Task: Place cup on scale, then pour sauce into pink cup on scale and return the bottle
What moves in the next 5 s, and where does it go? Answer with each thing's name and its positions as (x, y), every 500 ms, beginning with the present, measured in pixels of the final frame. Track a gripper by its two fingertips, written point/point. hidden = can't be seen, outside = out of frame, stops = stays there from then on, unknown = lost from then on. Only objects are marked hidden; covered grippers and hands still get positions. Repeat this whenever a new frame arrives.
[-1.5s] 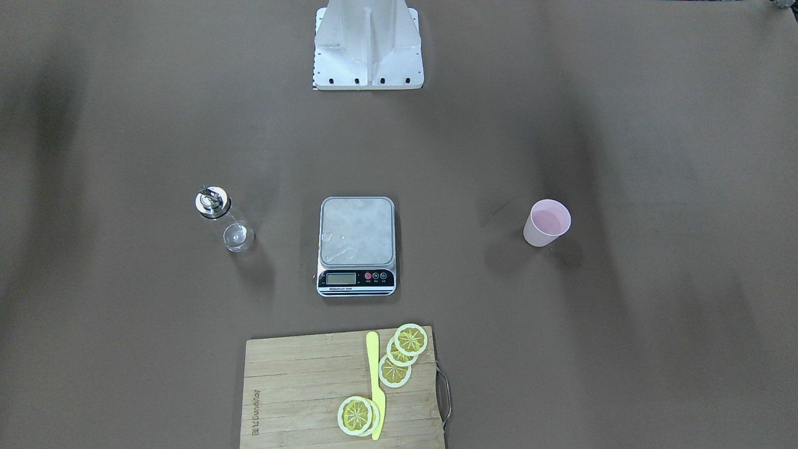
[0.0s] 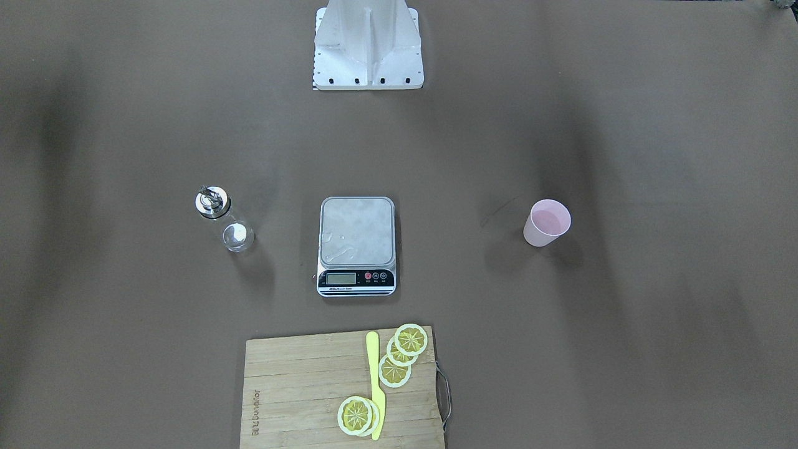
pink plastic cup: (546, 222) (546, 222) (546, 222) (546, 222) (546, 222) (546, 222) (546, 222) (545, 221) (543, 220) (540, 218) (504, 214)
right gripper: outside outside outside outside outside (697, 217)/(751, 233) (612, 221)/(657, 229) (563, 223)/(597, 226) (562, 221)/(583, 223) (561, 220)/(568, 221) (525, 215)/(531, 216)

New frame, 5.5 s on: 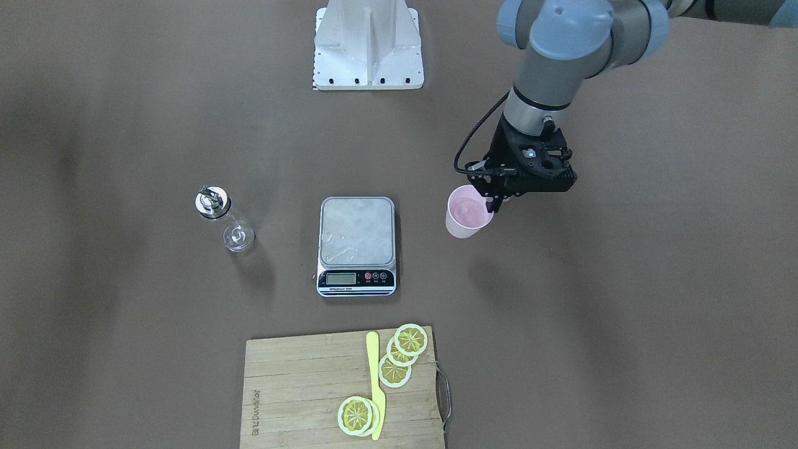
pink plastic cup: (469, 211) (412, 215) (359, 219) (356, 217) stops
right gripper: (489, 210)/(495, 211) (431, 214)/(437, 215) (378, 218)/(384, 218) (374, 216)/(380, 216) (369, 214)/(378, 214) (356, 210)/(387, 211) (343, 206)/(395, 208) (451, 207)/(511, 216) (525, 208)/(590, 222) outside outside
left gripper: outside outside outside outside outside outside outside outside (26, 169)/(0, 190) (38, 171)/(0, 197) (69, 175)/(27, 206)

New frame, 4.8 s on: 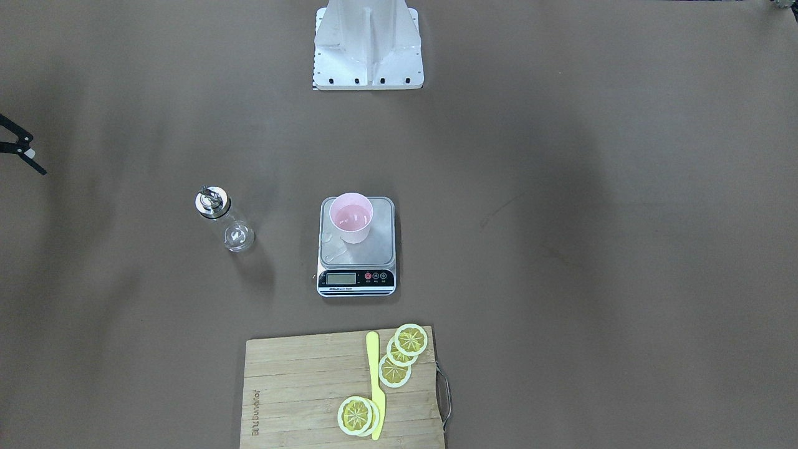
left gripper: (45, 172)/(0, 202) (103, 178)/(65, 213) (161, 184)/(129, 223) (206, 190)/(180, 233) (217, 195)/(192, 241) (227, 199)/(202, 244) (236, 201)/(211, 243) (242, 202)/(216, 244) (245, 202)/(219, 244) (248, 202)/(224, 244) (248, 209)/(229, 241)

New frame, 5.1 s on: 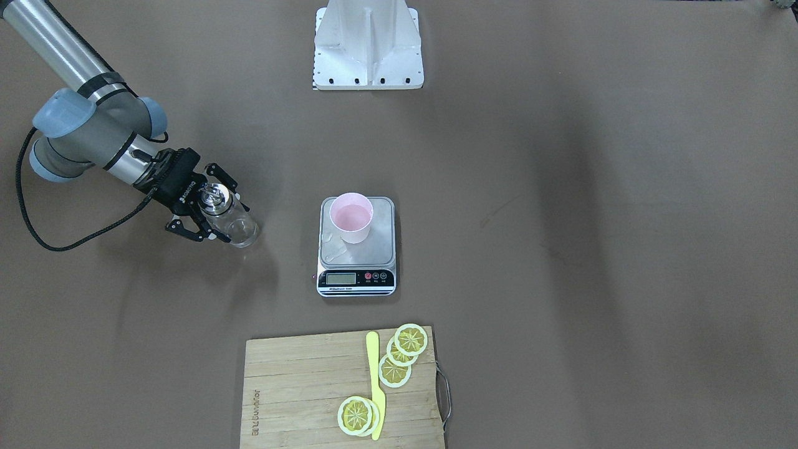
clear glass bottle with metal spout: (229, 216) (209, 227) (188, 238) (180, 243) (184, 243) (188, 242) (198, 235) (213, 221) (228, 208) (233, 206) (238, 203)
left gripper: (248, 210)/(229, 241) (230, 220)/(209, 252) (213, 230)/(188, 263) (204, 234)/(178, 268) (203, 234)/(176, 268) (202, 233)/(175, 267) (205, 226)/(180, 258) (211, 212)/(192, 241) (217, 198)/(202, 226) (221, 197)/(206, 223) (225, 196)/(210, 220)

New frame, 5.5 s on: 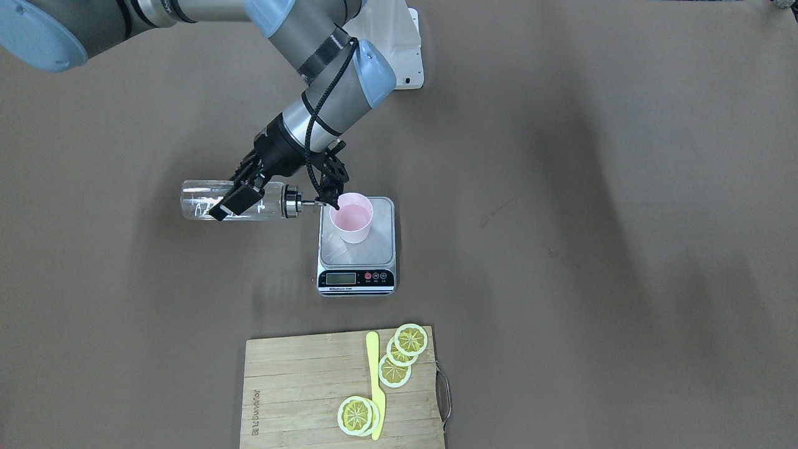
clear glass bottle with metal spout: (243, 201) (253, 198) (262, 195) (258, 188) (255, 181) (252, 175) (253, 176) (254, 176) (253, 179) (250, 185) (244, 190)
left gripper: (229, 195)/(214, 217) (238, 191)/(224, 213) (245, 186)/(233, 209) (242, 179)/(230, 201) (239, 172)/(226, 194) (236, 165)/(223, 187) (237, 166)/(224, 189) (238, 167)/(225, 190) (237, 170)/(225, 193) (234, 177)/(222, 199) (229, 182)/(217, 205)

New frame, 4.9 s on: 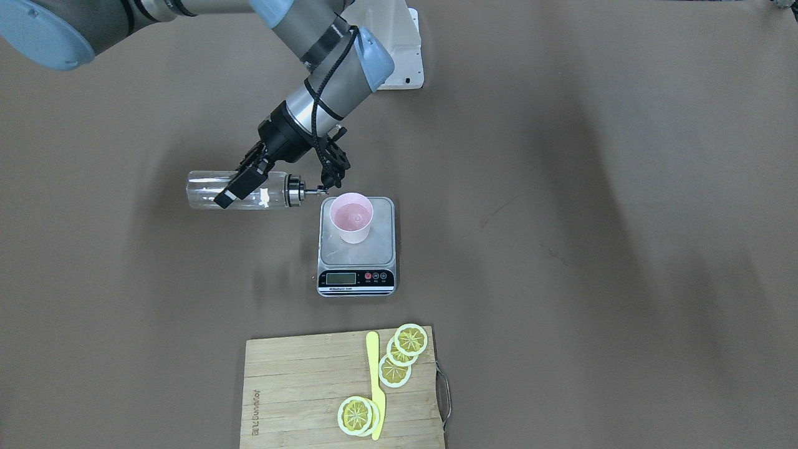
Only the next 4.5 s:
clear glass bottle with metal spout: (247, 190) (228, 191) (210, 192) (195, 192) (181, 191) (155, 201) (122, 217) (91, 232) (71, 240) (62, 242)
left gripper: (232, 182)/(219, 205) (212, 183)/(200, 208) (194, 185)/(181, 211) (190, 187)/(174, 215) (186, 189)/(166, 219) (168, 195)/(146, 231) (142, 208)/(117, 247) (116, 224)/(89, 260) (99, 232)/(72, 267) (91, 234)/(64, 268)

